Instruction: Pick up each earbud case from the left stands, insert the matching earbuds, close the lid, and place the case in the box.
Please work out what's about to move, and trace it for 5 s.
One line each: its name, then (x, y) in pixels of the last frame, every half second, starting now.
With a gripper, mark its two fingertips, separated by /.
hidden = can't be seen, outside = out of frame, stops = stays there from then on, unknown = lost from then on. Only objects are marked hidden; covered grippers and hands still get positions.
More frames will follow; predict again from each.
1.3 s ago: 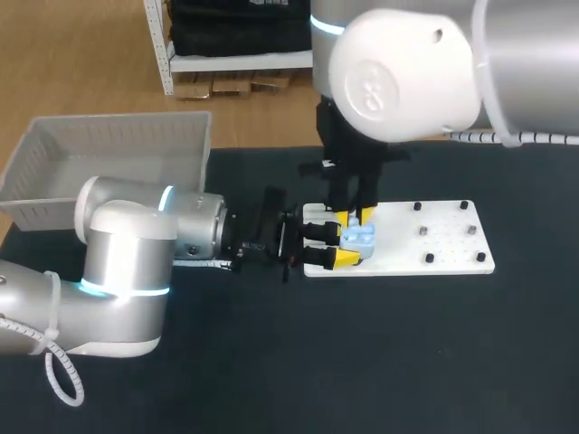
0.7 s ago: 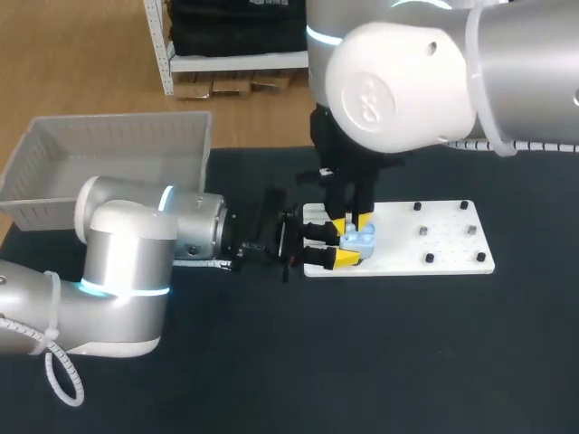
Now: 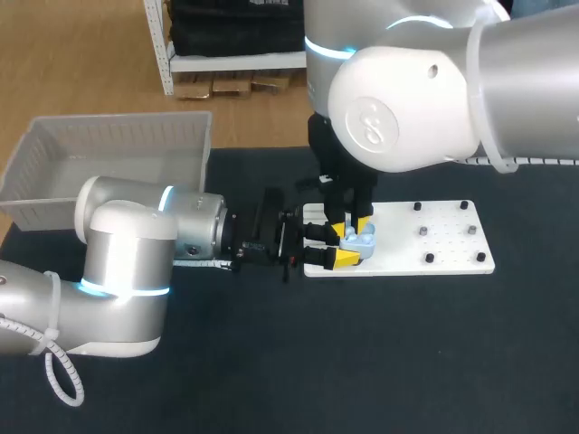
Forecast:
robot's right gripper: (345, 236)/(356, 233) (348, 234)/(358, 232) (349, 235)/(360, 232) (348, 236)/(359, 234) (348, 237)/(358, 234) (348, 239)/(358, 236) (337, 241)/(366, 233) (344, 214)/(403, 207) (368, 203)/(426, 203) (371, 228)/(429, 228) (373, 235)/(431, 236)

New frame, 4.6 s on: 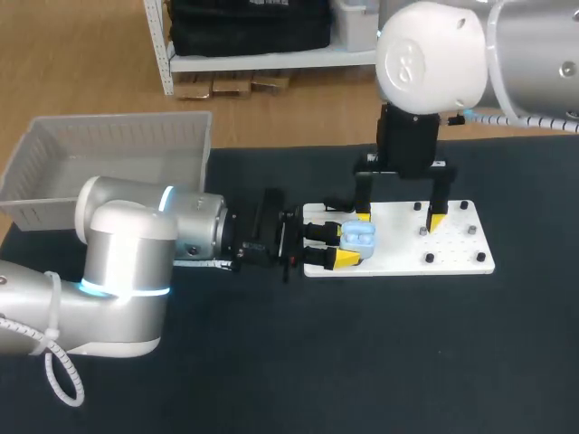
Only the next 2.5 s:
light blue earbud case: (357, 241) (357, 244) (346, 232) (257, 184) (181, 156) (146, 138)
robot's left gripper: (358, 243)/(358, 255) (358, 243)/(358, 255) (348, 231)/(348, 242) (255, 184)/(258, 194) (179, 160)/(185, 166) (138, 142)/(146, 146)
robot's right gripper: (371, 232)/(429, 232) (375, 233)/(434, 234) (404, 204)/(465, 211) (412, 207)/(473, 216) stops

